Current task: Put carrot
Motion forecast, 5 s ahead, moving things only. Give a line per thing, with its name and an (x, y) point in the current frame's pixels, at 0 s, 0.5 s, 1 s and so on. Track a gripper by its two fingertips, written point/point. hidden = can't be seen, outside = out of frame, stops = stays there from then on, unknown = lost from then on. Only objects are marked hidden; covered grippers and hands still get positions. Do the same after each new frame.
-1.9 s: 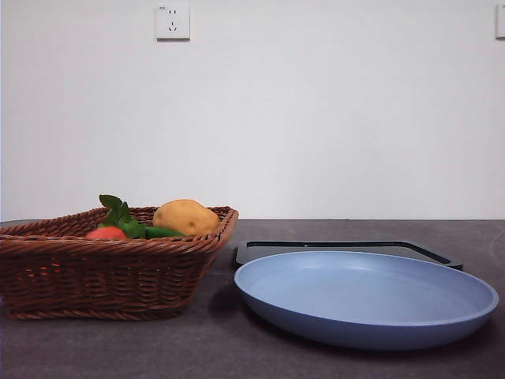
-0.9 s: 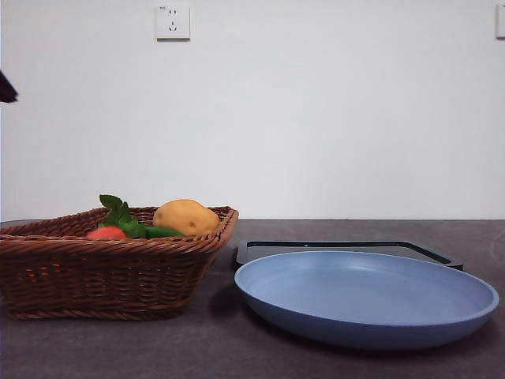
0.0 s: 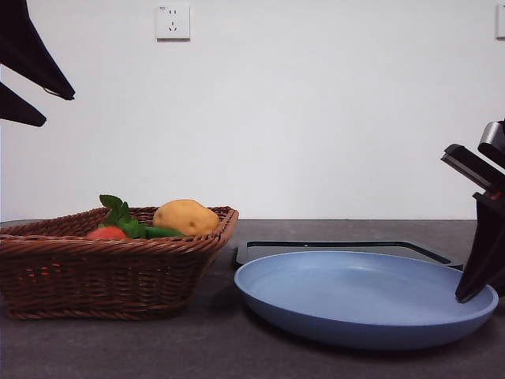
orange carrot with green leaves: (92, 237) (92, 237) (92, 237) (95, 238) (123, 205) (279, 98) (336, 197) (404, 249) (366, 219) (349, 232) (347, 235)
blue plate: (366, 298) (373, 241) (374, 234) (374, 234) (373, 230) (372, 227) (374, 240) (398, 269) (355, 230) (337, 242) (335, 246)
left gripper: (73, 97)/(44, 122) (92, 149)/(46, 166) (123, 238)/(82, 235) (118, 250)/(93, 244) (152, 207)/(123, 197) (303, 92)/(271, 92) (365, 198)/(330, 191) (379, 153)/(335, 164) outside outside outside
right gripper: (459, 299)/(477, 314) (469, 250)/(477, 262) (469, 242)/(477, 253) (468, 239)/(476, 251) (465, 237)/(474, 248) (463, 233)/(471, 245) (468, 240)/(476, 252) (499, 263)/(502, 275) (430, 225)/(438, 230) (396, 240)/(419, 252) (426, 174)/(441, 178)

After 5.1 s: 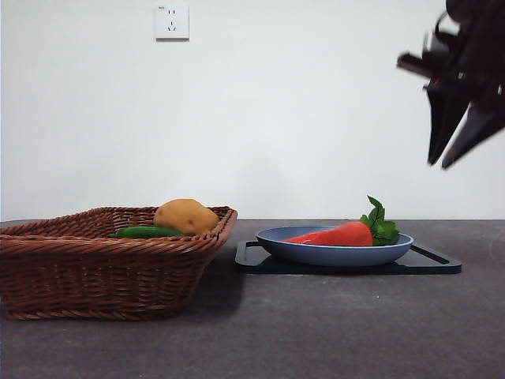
left gripper: outside (151, 26)/(138, 16) (38, 6)/(26, 4) (9, 9)/(0, 8) outside outside outside outside outside outside outside
right gripper: (431, 163)/(444, 167) (436, 77)/(441, 78) (470, 76)/(473, 82) (473, 84)/(477, 92) (473, 84)/(477, 92) (473, 84)/(477, 92) (473, 84)/(477, 92) outside outside outside outside

